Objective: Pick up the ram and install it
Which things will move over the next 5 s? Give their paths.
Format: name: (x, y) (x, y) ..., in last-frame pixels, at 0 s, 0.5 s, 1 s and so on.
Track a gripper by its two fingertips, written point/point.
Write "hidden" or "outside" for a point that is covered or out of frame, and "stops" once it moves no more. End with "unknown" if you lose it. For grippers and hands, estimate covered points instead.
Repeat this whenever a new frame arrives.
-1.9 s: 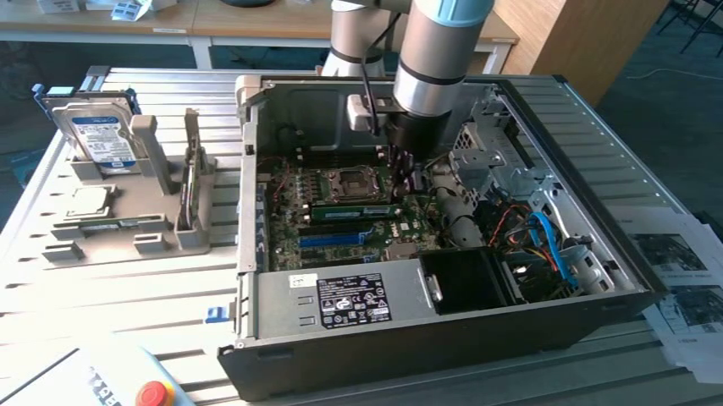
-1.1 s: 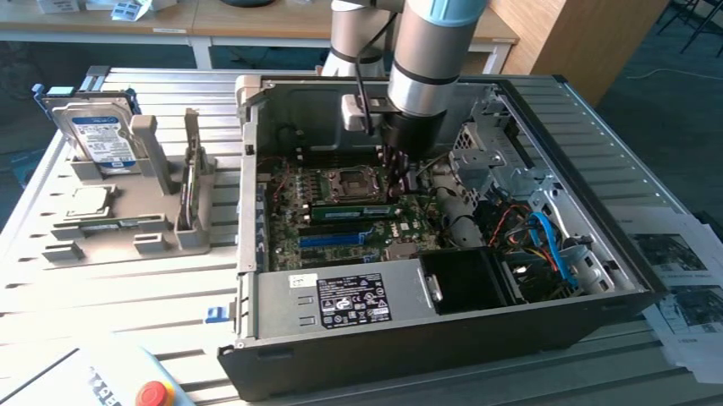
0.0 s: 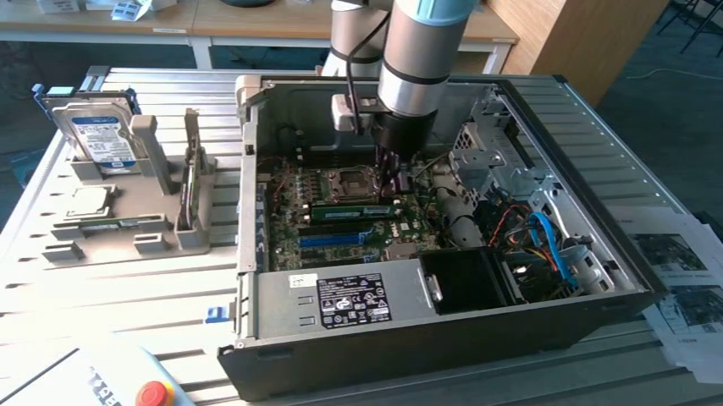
gripper: (393, 228)/(393, 228) (390, 228)/(390, 228) (387, 228)/(387, 228) (383, 228)/(383, 228) (380, 227)/(380, 228) (377, 227)/(377, 227) (374, 227)/(374, 227) (371, 227)/(371, 227) (367, 227)/(367, 227) (364, 227)/(364, 227) (361, 227)/(361, 227)

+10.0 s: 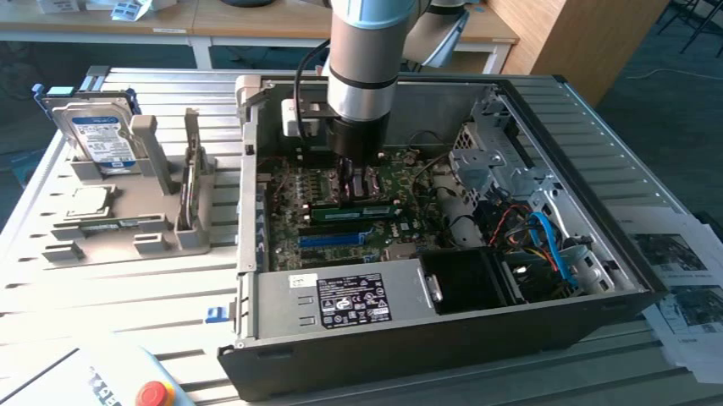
gripper: (352, 230)/(352, 230) (352, 230)/(352, 230) (352, 231)/(352, 231) (352, 231)/(352, 231) (352, 231)/(352, 231) (352, 230)/(352, 230) (352, 227)/(352, 228) (352, 224)/(352, 224) (353, 220)/(353, 220) (353, 215)/(353, 216) (354, 211)/(354, 211)

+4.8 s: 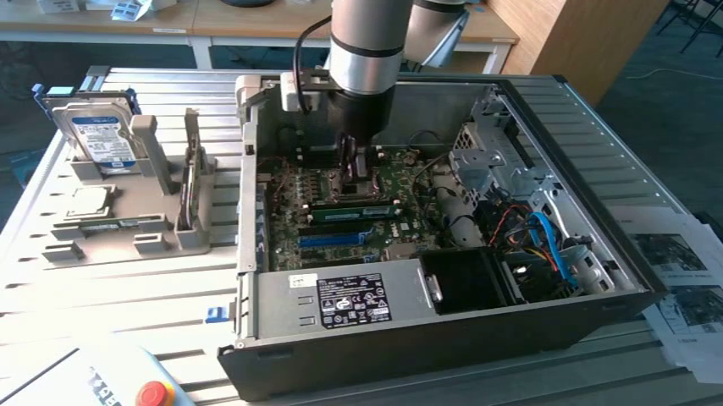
gripper: (353, 213)/(353, 213) (354, 209)/(354, 209) (354, 205)/(354, 205) (354, 201)/(354, 201) (355, 196)/(355, 197) (355, 192)/(355, 192) (355, 187)/(355, 187) (356, 183)/(356, 183) (356, 180)/(356, 180) (356, 176)/(356, 176) (356, 173)/(356, 173)

